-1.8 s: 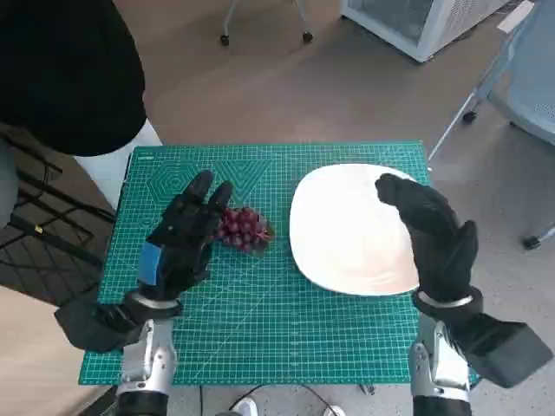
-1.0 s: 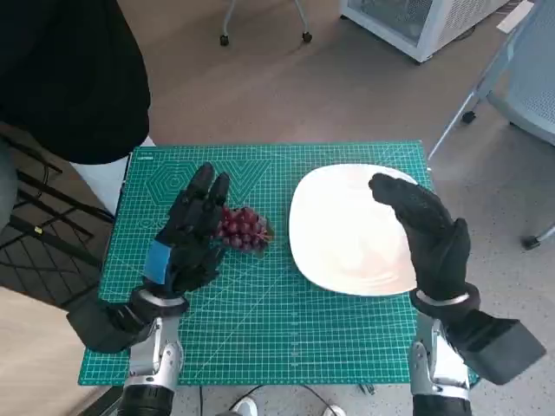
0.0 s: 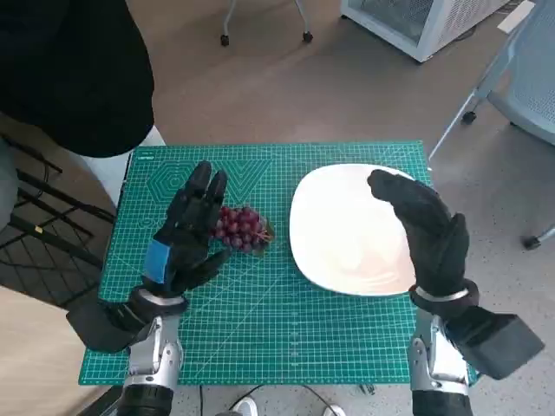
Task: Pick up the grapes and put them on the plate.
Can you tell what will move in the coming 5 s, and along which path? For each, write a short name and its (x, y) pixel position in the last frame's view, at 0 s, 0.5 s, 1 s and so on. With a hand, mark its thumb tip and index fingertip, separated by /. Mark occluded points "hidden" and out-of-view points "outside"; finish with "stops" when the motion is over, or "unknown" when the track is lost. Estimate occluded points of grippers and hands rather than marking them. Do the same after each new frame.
left robot hand: (228, 252)/(222, 172) (231, 253)/(226, 169) (234, 254)/(229, 165) (239, 248)/(246, 160) (234, 244)/(251, 171) (230, 243)/(244, 185) (228, 242)/(242, 190) (229, 241)/(245, 191) (232, 239)/(248, 193) (237, 233)/(251, 192) (238, 231)/(251, 194)
right robot hand: (460, 215)/(371, 177) (461, 215)/(372, 176) (462, 214)/(372, 174) (468, 213)/(379, 172) (480, 213)/(388, 171) stops

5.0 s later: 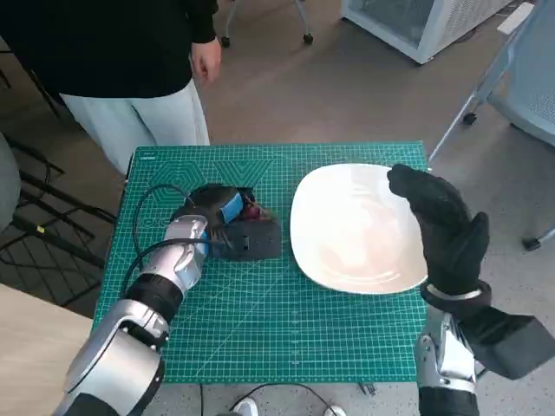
bunch of red grapes: (240, 221) (240, 220) (240, 219) (239, 214) (235, 197) (242, 187) (259, 184) (304, 182) (357, 183) (374, 188) (371, 194)
left robot hand: (238, 231)/(251, 194) (238, 230)/(250, 194) (238, 229)/(251, 194) (239, 224)/(254, 188) (236, 212)/(251, 166) (244, 203)/(258, 152) (260, 200)/(276, 148) (305, 197)/(325, 148) (359, 196)/(384, 151) (377, 201)/(403, 158) (377, 207)/(402, 162)
right robot hand: (482, 213)/(391, 172) (481, 211)/(390, 169) (481, 210)/(390, 167) (482, 208)/(390, 165) (483, 206)/(390, 162) (484, 205)/(389, 162) (484, 205)/(389, 161) (500, 212)/(402, 163) (521, 224)/(420, 167) (529, 232)/(428, 169) (528, 234)/(428, 170)

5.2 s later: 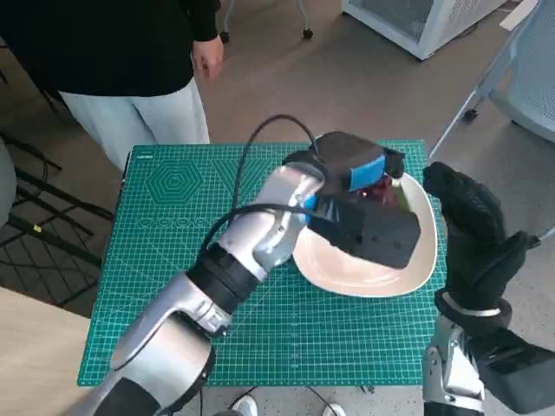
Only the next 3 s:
bunch of red grapes: (369, 196) (353, 209) (352, 208) (355, 207) (354, 208) (353, 210) (351, 212)
left robot hand: (376, 209)/(401, 162) (367, 213)/(407, 147) (352, 204)/(388, 130) (327, 191)/(335, 107) (288, 197)/(293, 118) (246, 209)/(253, 138) (212, 218)/(221, 154)
right robot hand: (527, 234)/(427, 170) (515, 230)/(420, 169) (509, 227)/(414, 167) (505, 226)/(409, 167) (499, 223)/(403, 169) (491, 221)/(396, 171) (485, 219)/(391, 173)

